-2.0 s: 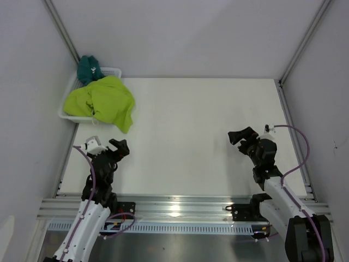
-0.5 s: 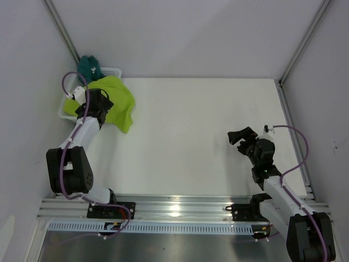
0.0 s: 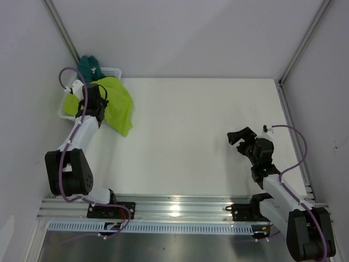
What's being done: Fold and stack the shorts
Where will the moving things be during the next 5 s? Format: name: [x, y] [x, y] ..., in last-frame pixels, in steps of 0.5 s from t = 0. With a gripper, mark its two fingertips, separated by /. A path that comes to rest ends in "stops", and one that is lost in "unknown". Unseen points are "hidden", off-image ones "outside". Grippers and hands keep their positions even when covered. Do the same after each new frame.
lime green shorts: [104, 103] [98, 84] [97, 82] [96, 81] [107, 86] [135, 112] [159, 128] [170, 136] stops
robot's left gripper: [100, 102]/[100, 102] [80, 53]/[80, 53] [89, 67]/[89, 67] [74, 20]/[74, 20] [66, 8]/[66, 8] [104, 44]/[104, 44] [167, 82]/[167, 82] [200, 106]/[216, 105] [141, 95]/[159, 90] [127, 127]/[145, 122] [109, 117]/[126, 108]
robot's right gripper: [229, 133]/[240, 142] [228, 134]/[239, 142] [227, 135]/[238, 143] [226, 135]/[238, 143] [226, 134]/[237, 142] [226, 133]/[238, 140] [227, 132]/[239, 139] [228, 131]/[240, 138] [200, 138]/[215, 137] [175, 151]/[190, 142] [153, 173]/[164, 158]

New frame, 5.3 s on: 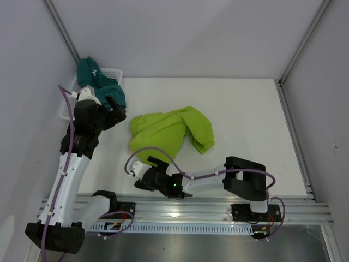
lime green shorts: [169, 133] [169, 133] [171, 131] [175, 129] [181, 128] [186, 124] [188, 122] [188, 121] [189, 120] [188, 115] [174, 119]
robot's left gripper: [106, 119]/[124, 110] [106, 122]/[124, 113] [105, 122]/[122, 113] [111, 124]/[127, 116] [120, 132]/[135, 125] [134, 142]/[148, 135] [144, 143]/[156, 137] [150, 144]/[158, 139] [153, 136]/[155, 135] [148, 116]/[148, 116] [129, 109]/[129, 109]
robot's right gripper: [147, 178]/[155, 162] [151, 167]/[156, 156] [166, 149]/[166, 149] [198, 133]/[198, 133] [219, 129]/[219, 129] [221, 106]/[221, 106] [221, 108]/[221, 108] [221, 108]/[221, 108] [221, 108]/[221, 108] [233, 102]/[233, 102] [229, 101]/[229, 101]

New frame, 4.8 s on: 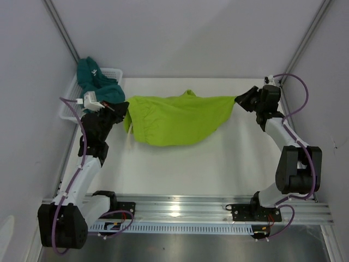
lime green shorts: [174, 118] [174, 123] [175, 109] [174, 112] [174, 114] [174, 114] [174, 114] [174, 113] [171, 112] [172, 113] [176, 114]
robot's left gripper: [128, 102]/[128, 102] [130, 116]/[130, 116] [124, 104]/[124, 104] [113, 106]/[126, 96] [124, 139]/[137, 131] [122, 144]/[136, 134] [121, 144]/[135, 134] [121, 145]/[134, 136] [120, 147]/[133, 137] [126, 154]/[139, 144] [135, 157]/[147, 146]
robot's right gripper: [234, 99]/[234, 99] [223, 99]/[223, 99] [223, 73]/[225, 75] [223, 93]/[232, 101] [228, 116]/[237, 125] [228, 126]/[232, 131] [224, 122]/[227, 128] [223, 117]/[225, 123] [223, 116]/[224, 118] [227, 120]/[227, 120] [230, 121]/[230, 121]

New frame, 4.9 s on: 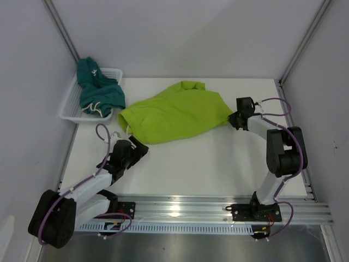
lime green shorts: [176, 114] [176, 114] [178, 114] [188, 118] [189, 120] [189, 120] [189, 120] [191, 119] [193, 118] [185, 123] [187, 131]
robot's left gripper: [135, 158]/[147, 147] [142, 150]/[147, 140] [142, 144]/[142, 144] [133, 127]/[133, 127] [131, 133]/[139, 129] [141, 147]/[156, 144] [144, 141]/[157, 139] [153, 140]/[155, 140] [155, 134]/[155, 134] [143, 120]/[143, 120] [142, 136]/[142, 136]
robot's right gripper: [230, 121]/[230, 121] [231, 120]/[231, 120] [232, 121]/[232, 121] [242, 127]/[242, 127] [245, 132]/[245, 132] [242, 131]/[242, 131] [241, 129]/[241, 129] [241, 128]/[241, 128] [242, 128]/[242, 128] [247, 124]/[247, 124] [247, 135]/[247, 135]

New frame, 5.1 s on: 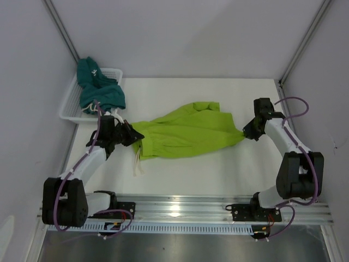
lime green shorts: [188, 132] [188, 126] [189, 124] [189, 124] [189, 124] [187, 123] [181, 124] [183, 115] [183, 118] [183, 107] [186, 91]
robot's left gripper: [143, 136]/[143, 136] [145, 131]/[148, 129] [144, 134]/[152, 129] [149, 138]/[157, 135] [151, 140]/[154, 139] [153, 129]/[153, 129] [148, 117]/[148, 117] [128, 90]/[128, 90] [105, 93]/[105, 93] [83, 87]/[83, 87] [117, 43]/[117, 43]
robot's right gripper: [246, 136]/[246, 136] [243, 124]/[243, 124] [242, 123]/[242, 123] [242, 123]/[242, 123] [242, 123]/[242, 123] [244, 119]/[244, 119] [248, 109]/[248, 109] [267, 86]/[267, 86] [293, 94]/[293, 94] [293, 81]/[293, 81] [274, 50]/[274, 50]

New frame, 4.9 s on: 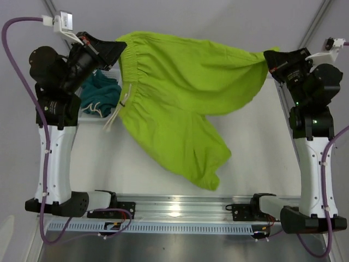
lime green shorts: [183, 99] [184, 87] [167, 133] [179, 147] [177, 116] [159, 148] [183, 162] [182, 160] [187, 136] [189, 131] [189, 131]
robot's left gripper: [124, 41]/[124, 41] [100, 63]/[100, 63] [57, 116]/[57, 116] [95, 78]/[95, 78] [101, 71]/[101, 71] [51, 117]/[51, 117] [93, 90]/[93, 90] [145, 105]/[145, 105] [156, 83]/[156, 83] [150, 73]/[160, 67] [140, 81]/[153, 75]
robot's right gripper: [267, 51]/[267, 51] [284, 63]/[284, 63] [311, 101]/[311, 101] [287, 79]/[287, 79] [279, 74]/[279, 74] [312, 98]/[312, 98] [297, 92]/[297, 92] [248, 118]/[248, 118] [249, 95]/[249, 95] [238, 76]/[247, 87] [230, 95]/[240, 104]

